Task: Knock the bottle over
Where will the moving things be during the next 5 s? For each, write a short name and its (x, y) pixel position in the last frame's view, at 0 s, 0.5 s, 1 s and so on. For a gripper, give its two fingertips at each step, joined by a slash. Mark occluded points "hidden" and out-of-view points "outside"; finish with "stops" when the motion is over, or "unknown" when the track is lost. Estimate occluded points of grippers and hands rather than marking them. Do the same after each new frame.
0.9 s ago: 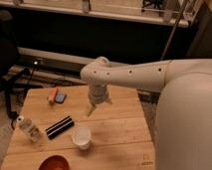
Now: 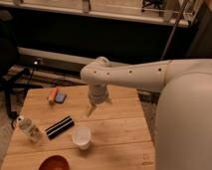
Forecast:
robot's right gripper: (88, 114)/(108, 103) (88, 114)/(108, 103) (88, 114)/(108, 103) (73, 118)/(91, 103) (53, 122)/(67, 104) (32, 117)/(36, 110) (6, 114)/(7, 112) (5, 116)/(6, 114) (4, 118)/(5, 116) (4, 118)/(4, 116) (19, 114)/(20, 113)

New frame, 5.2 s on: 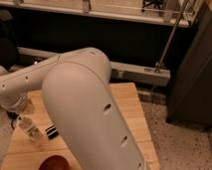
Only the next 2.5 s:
clear plastic bottle with white cap: (29, 129) (29, 129) (29, 129) (29, 129) (35, 129) (40, 128)
robot's right gripper: (27, 113)/(27, 111) (41, 110)/(42, 108) (40, 109)/(41, 108) (16, 112)/(16, 110) (9, 116)/(9, 114) (16, 127)/(16, 125)

